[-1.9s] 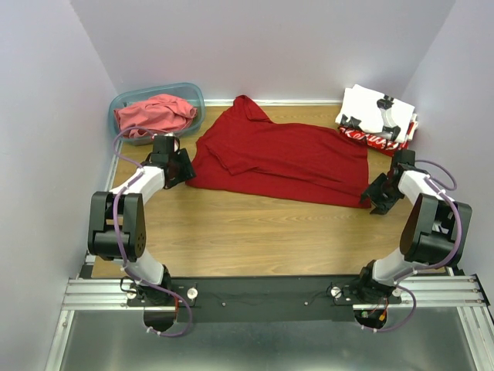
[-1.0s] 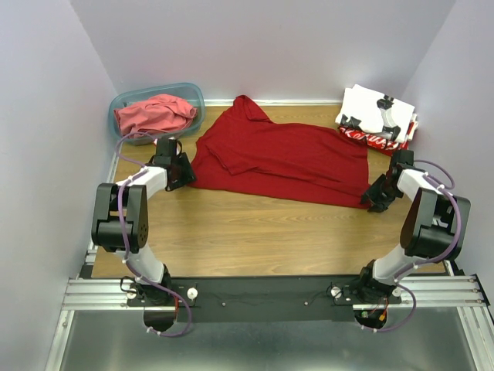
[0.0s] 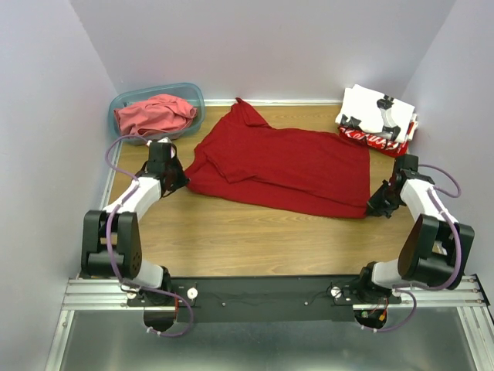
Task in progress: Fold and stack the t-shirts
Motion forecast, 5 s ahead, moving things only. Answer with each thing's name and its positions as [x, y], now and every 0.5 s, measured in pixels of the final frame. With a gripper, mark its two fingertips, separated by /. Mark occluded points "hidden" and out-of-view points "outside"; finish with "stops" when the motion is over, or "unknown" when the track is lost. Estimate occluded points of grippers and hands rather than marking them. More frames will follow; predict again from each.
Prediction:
dark red t-shirt: [279, 165] [275, 175] [271, 185] stops
robot's left gripper: [187, 181]/[187, 181] [175, 186]/[175, 186] [153, 195]/[173, 184] [200, 193]/[219, 187] [215, 204]/[228, 201] [219, 201]/[228, 199] [228, 193]/[228, 193] [235, 184]/[235, 184] [240, 172]/[240, 172] [243, 165]/[245, 166] [237, 156]/[257, 158]
robot's right gripper: [367, 214]/[367, 214] [368, 220]/[368, 220] [361, 212]/[377, 226] [359, 205]/[374, 219] stops

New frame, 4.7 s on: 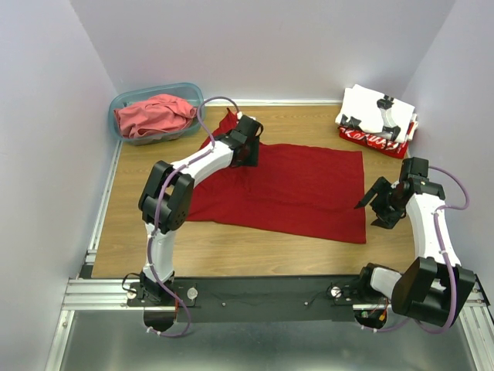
dark red t-shirt: [271, 185] [271, 185] [271, 185] [273, 190] [277, 199] [277, 203] [276, 204] [276, 208] [276, 211] stops
robot's left gripper: [239, 162]/[252, 163] [229, 160]/[251, 160] [215, 192]/[236, 190] [217, 195]/[237, 192] [224, 210]/[244, 206] [228, 196]/[250, 193] [235, 189]/[256, 191] [234, 196]/[254, 199] [231, 204]/[252, 206] [234, 149]/[256, 150] [231, 156]/[251, 158]
robot's right gripper: [357, 208]/[372, 222] [352, 200]/[368, 214] [326, 196]/[343, 206] [326, 211]/[343, 221] [333, 228]/[353, 241] [330, 192]/[352, 204] [321, 206]/[343, 216] [323, 211]/[344, 222] [325, 217]/[346, 228] [342, 180]/[364, 191] [355, 169]/[372, 177]

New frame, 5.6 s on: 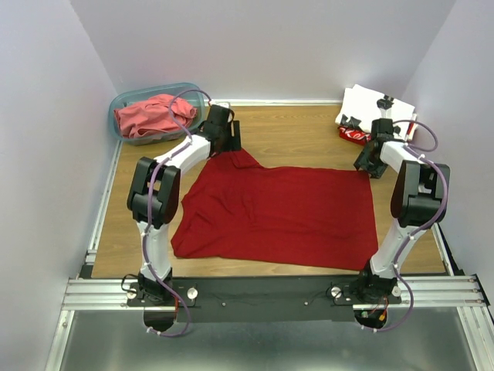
dark red t-shirt: [276, 212] [276, 212] [276, 212] [276, 212] [276, 212] [276, 212] [273, 201] [274, 195] [274, 198] [274, 205] [273, 208]
robot's left gripper: [220, 147]/[238, 146] [213, 133]/[228, 131] [216, 129]/[229, 128] [219, 133]/[227, 132] [225, 134]/[225, 134] [226, 135]/[226, 135] [226, 109]/[226, 109] [220, 118]/[220, 118] [215, 127]/[215, 127] [210, 145]/[210, 145] [205, 155]/[205, 155]
robot's right gripper: [359, 170]/[371, 176] [361, 172]/[368, 176] [361, 174]/[369, 178] [364, 172]/[373, 178] [362, 168]/[371, 174] [366, 172]/[366, 172] [367, 169]/[367, 169] [371, 160]/[371, 160] [373, 173]/[373, 173] [374, 189]/[374, 189] [375, 198]/[375, 198]

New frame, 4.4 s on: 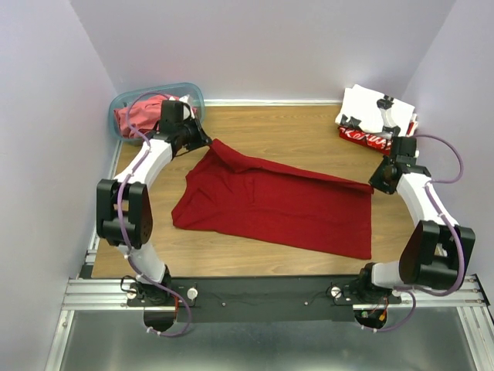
robot's left gripper: [211, 141]/[211, 141] [206, 153]/[206, 153] [199, 170]/[207, 167] [191, 165]/[210, 158] [197, 156]/[213, 151] [202, 155]/[215, 150] [207, 158]/[211, 157] [207, 159]/[207, 159] [202, 151]/[202, 151] [200, 141]/[213, 139] [244, 192]/[254, 194]
robot's right gripper: [374, 185]/[374, 185] [375, 196]/[375, 196] [374, 198]/[381, 203] [373, 191]/[389, 204] [366, 191]/[380, 201] [364, 193]/[375, 201] [368, 193]/[368, 193] [369, 189]/[369, 189] [372, 180]/[372, 180] [365, 168]/[380, 179] [369, 163]/[386, 175]

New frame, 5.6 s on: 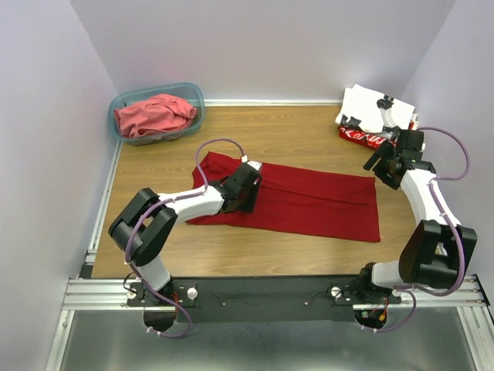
robot's left gripper: [244, 204]/[253, 206] [241, 196]/[249, 199] [237, 192]/[246, 194] [239, 193]/[244, 194] [241, 194]/[244, 195] [243, 196]/[243, 196] [246, 202]/[246, 202] [255, 207]/[255, 207] [251, 204]/[269, 209] [196, 188]/[217, 184] [188, 203]/[205, 198]
robot's right gripper: [367, 168]/[383, 180] [368, 168]/[384, 180] [368, 168]/[384, 180] [368, 169]/[384, 181] [367, 169]/[384, 181] [367, 170]/[383, 182] [367, 170]/[383, 182] [367, 170]/[383, 182] [366, 172]/[383, 184] [325, 174]/[342, 182] [255, 208]/[271, 210]

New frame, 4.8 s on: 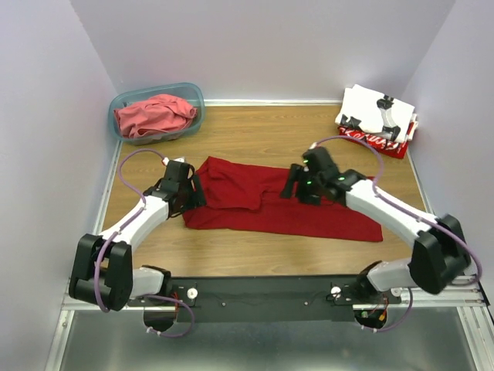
robot's left gripper: [186, 206]/[204, 201] [189, 201]/[206, 197] [191, 201]/[206, 197] [202, 204]/[211, 202] [209, 202]/[211, 201] [206, 202]/[208, 201] [206, 201]/[209, 201] [208, 201]/[208, 201] [205, 197]/[205, 197] [203, 202]/[204, 201] [200, 185]/[219, 180]
robot's right gripper: [282, 194]/[299, 199] [252, 205]/[265, 208] [255, 206]/[256, 207] [254, 205]/[254, 205] [254, 205]/[254, 205] [254, 206]/[254, 206] [254, 205]/[254, 205] [254, 205]/[254, 205] [255, 205]/[255, 205] [251, 209]/[261, 211] [271, 193]/[289, 198]

